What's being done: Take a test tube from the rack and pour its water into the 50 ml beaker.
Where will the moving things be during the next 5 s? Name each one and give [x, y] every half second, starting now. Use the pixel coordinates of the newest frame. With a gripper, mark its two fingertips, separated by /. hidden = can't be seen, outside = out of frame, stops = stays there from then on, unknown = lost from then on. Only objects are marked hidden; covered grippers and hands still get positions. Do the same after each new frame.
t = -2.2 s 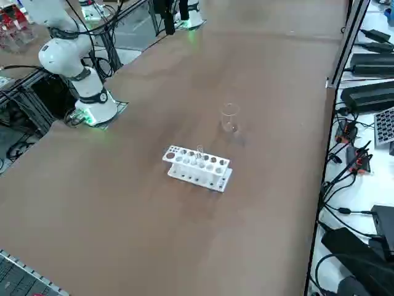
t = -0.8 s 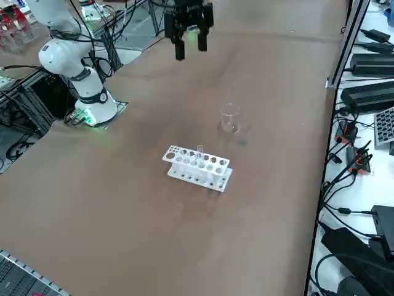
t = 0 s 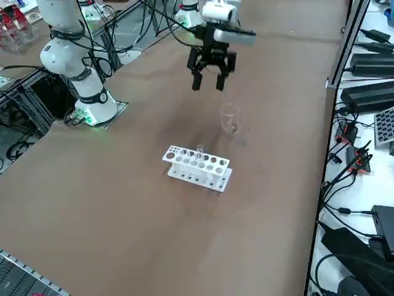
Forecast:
gripper: [195, 91]/[218, 91] [197, 109]/[222, 116] [197, 120]/[222, 129] [195, 134]/[218, 143] [188, 144]/[210, 154] [186, 149]/[207, 158] [187, 153]/[206, 160] [186, 155]/[204, 162] [187, 158]/[203, 163] [188, 160]/[202, 164] [190, 161]/[200, 164]

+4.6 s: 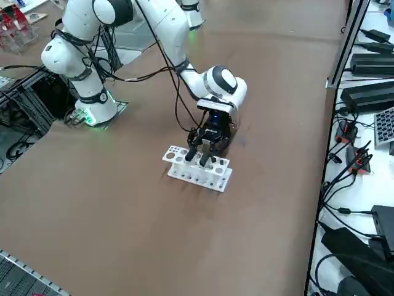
clear glass test tube: [201, 162] [201, 161] [201, 161] [201, 160] [202, 156] [201, 147] [208, 127] [217, 103] [226, 85] [236, 84] [237, 85]
gripper: [188, 160]/[201, 164] [190, 161]/[199, 164] [193, 161]/[199, 163] [195, 159]/[200, 161] [195, 153]/[201, 155] [194, 142]/[199, 144] [195, 123]/[201, 125] [209, 94]/[215, 96] [219, 87]/[224, 89] [232, 89]/[237, 90] [238, 90]/[243, 91]

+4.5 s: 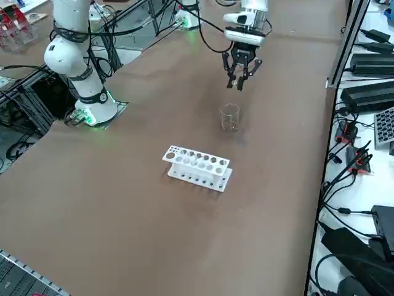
clear glass test tube: [236, 84] [237, 85] [239, 87] [240, 89] [238, 91] [236, 93] [234, 94] [232, 95] [230, 97] stops
gripper: [232, 89]/[237, 90] [238, 90]/[243, 91] [238, 89]/[243, 90] [236, 93]/[240, 94] [235, 95]/[239, 97] [233, 96]/[237, 97] [230, 96]/[234, 97] [229, 93]/[233, 94] [227, 96]/[232, 97] stops

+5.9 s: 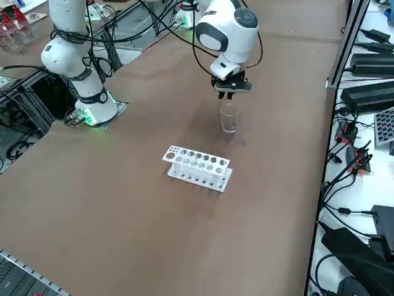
clear glass test tube: [226, 99] [226, 95] [226, 92] [225, 85] [222, 75] [209, 84] [201, 94] [199, 105] [197, 116] [196, 126] [194, 136]
gripper: [222, 98]/[227, 98] [221, 98]/[226, 99] [221, 97]/[225, 97] [223, 85]/[228, 85] [216, 82]/[221, 83] [200, 90]/[205, 93] [190, 98]/[195, 101] [188, 108]/[193, 111] [187, 115]/[192, 118] [187, 123]/[192, 126] [185, 137]/[190, 140]

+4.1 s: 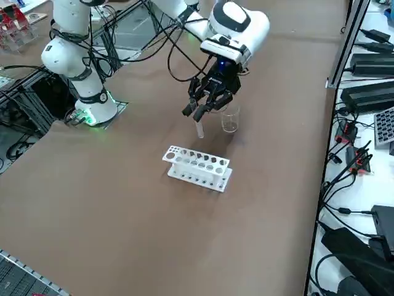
clear glass test tube: [197, 119] [196, 129] [194, 138] [195, 143] [197, 142] [198, 142] [199, 144] [200, 145] [201, 146] [201, 149] [201, 151]
gripper: [187, 116]/[192, 119] [186, 126]/[192, 129] [185, 139]/[190, 142] [186, 139]/[192, 142] [190, 139]/[195, 142] [190, 140]/[196, 142] [191, 140]/[196, 143] [191, 141]/[197, 144] [193, 143]/[198, 145] [193, 145]/[199, 147] [194, 148]/[199, 150]

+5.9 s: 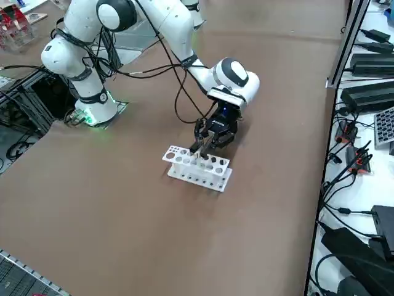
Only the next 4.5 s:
gripper: [194, 152]/[200, 155] [194, 155]/[200, 157] [191, 154]/[201, 159] [188, 152]/[203, 160] [190, 136]/[214, 149] [196, 99]/[222, 114] [205, 68]/[230, 81] [206, 63]/[228, 69] [198, 51]/[218, 46] [189, 46]/[204, 35]

